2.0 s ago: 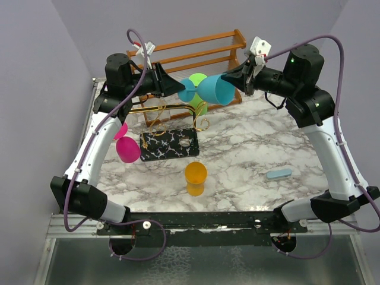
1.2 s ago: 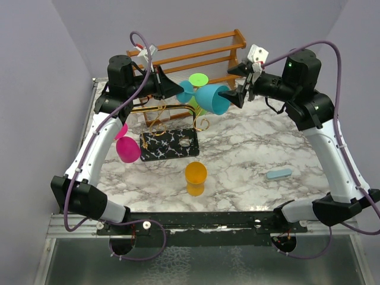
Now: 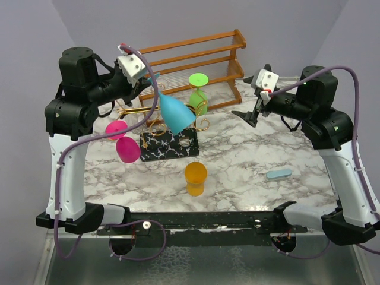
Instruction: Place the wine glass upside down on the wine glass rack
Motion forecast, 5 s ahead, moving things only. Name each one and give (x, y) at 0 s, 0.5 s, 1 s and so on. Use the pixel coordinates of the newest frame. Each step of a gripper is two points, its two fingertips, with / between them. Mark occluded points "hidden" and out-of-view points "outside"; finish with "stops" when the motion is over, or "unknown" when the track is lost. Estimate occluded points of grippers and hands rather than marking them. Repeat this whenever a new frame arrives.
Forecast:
blue wine glass: (173, 108) (173, 135) (179, 140) (175, 138) (171, 136) (167, 137) (163, 139) (159, 140) (156, 143) (154, 145) (155, 148)
robot's left gripper: (151, 81)/(151, 82) (162, 106)/(162, 107) (174, 113)/(174, 113) (173, 111)/(173, 112) (170, 109)/(170, 110) (169, 113)/(169, 113) (166, 113)/(166, 114) (163, 115)/(163, 116) (160, 118)/(160, 118) (158, 120)/(158, 120) (160, 122)/(160, 122)

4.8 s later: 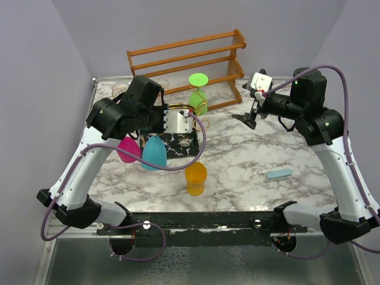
blue wine glass: (154, 147) (157, 148) (159, 148) (162, 149) (164, 147) (163, 145) (165, 143) (166, 141) (165, 140) stops
robot's left gripper: (159, 121)/(159, 122) (162, 122)/(162, 123) (163, 122)/(163, 122) (166, 124)/(166, 125) (166, 125)/(166, 128) (166, 126)/(165, 132) (167, 125)/(167, 133) (168, 125)/(168, 135) (172, 123)/(171, 138) (165, 105)/(170, 126) (130, 75)/(148, 96)
robot's right gripper: (232, 114)/(242, 86) (233, 114)/(243, 86) (233, 115)/(243, 87) (233, 115)/(243, 87) (233, 115)/(243, 88) (233, 116)/(243, 89) (233, 116)/(243, 89) (233, 117)/(242, 90) (231, 120)/(239, 93) (221, 151)/(217, 124) (212, 188)/(202, 166)

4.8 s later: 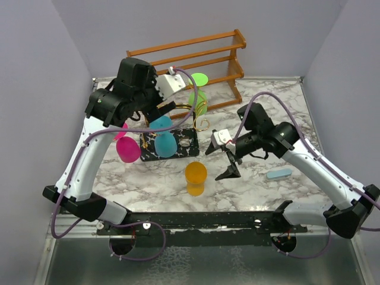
orange wine glass: (195, 178) (195, 178) (195, 178) (197, 176) (205, 167) (221, 130) (238, 93) (242, 72) (226, 78) (221, 81) (221, 84)
robot's left gripper: (146, 87)/(160, 109) (127, 73)/(146, 93) (128, 74)/(147, 94) (129, 75)/(147, 95) (130, 75)/(148, 97) (136, 74)/(154, 96) (156, 73)/(174, 91) (174, 69)/(190, 82) (187, 79)/(198, 86) (194, 87)/(199, 89) (197, 89)/(199, 90)
robot's right gripper: (215, 179)/(205, 155) (208, 191)/(198, 170) (201, 192)/(194, 178) (199, 187)/(198, 185) (206, 177)/(206, 176) (237, 146)/(237, 145) (243, 105)/(244, 104) (237, 81)/(238, 79) (225, 90)/(225, 88) (223, 95)/(223, 93) (223, 96)/(224, 95)

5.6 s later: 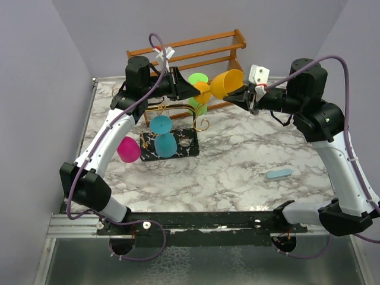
orange wine glass: (221, 86) (219, 86) (217, 86) (215, 88) (212, 86) (222, 103) (223, 114) (223, 124) (220, 124) (215, 124) (210, 127)
robot's left gripper: (199, 92)/(200, 92) (198, 91)/(199, 91) (194, 88)/(194, 88) (191, 88)/(191, 88) (186, 82)/(186, 82) (199, 89)/(199, 89) (200, 95)/(200, 95) (209, 101)/(209, 102) (210, 103)/(210, 103) (206, 99)/(206, 99) (203, 104)/(203, 105)
robot's right gripper: (223, 98)/(223, 96) (222, 100)/(223, 98) (222, 107)/(225, 94) (229, 108)/(234, 91) (254, 100)/(263, 83) (265, 85)/(287, 71) (260, 86)/(284, 73) (249, 99)/(269, 87) (242, 112)/(259, 100) (241, 117)/(258, 103) (241, 118)/(257, 104)

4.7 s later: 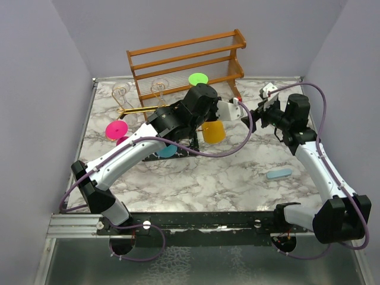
orange wine glass: (213, 125) (208, 130) (203, 136) (200, 141) (201, 144) (202, 146) (203, 147) (205, 146) (206, 145) stops
robot's left gripper: (204, 102)/(204, 102) (203, 107)/(203, 107) (199, 112)/(199, 113) (197, 116)/(197, 117) (198, 118)/(198, 119) (200, 121)/(200, 121) (201, 121)/(201, 121) (203, 120)/(203, 121) stops

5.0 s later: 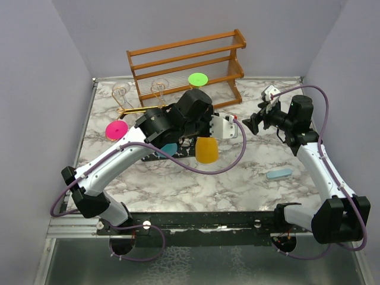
orange wine glass: (206, 142) (203, 142) (203, 141) (203, 140) (204, 137) (204, 134) stops
robot's left gripper: (205, 120)/(205, 123) (205, 120)/(205, 124) (205, 120)/(205, 126) (205, 119)/(205, 127) (205, 121)/(205, 130) (206, 124)/(206, 134) (207, 128)/(206, 144) (208, 128)/(206, 145) (193, 104)/(198, 132) (116, 76)/(144, 90) (84, 95)/(114, 94)
robot's right gripper: (243, 120)/(258, 105) (243, 120)/(258, 105) (243, 120)/(258, 105) (244, 120)/(259, 105) (244, 121)/(259, 105) (244, 121)/(259, 105) (244, 121)/(259, 106) (245, 120)/(260, 105) (249, 117)/(267, 104) (264, 93)/(287, 85) (267, 93)/(290, 84)

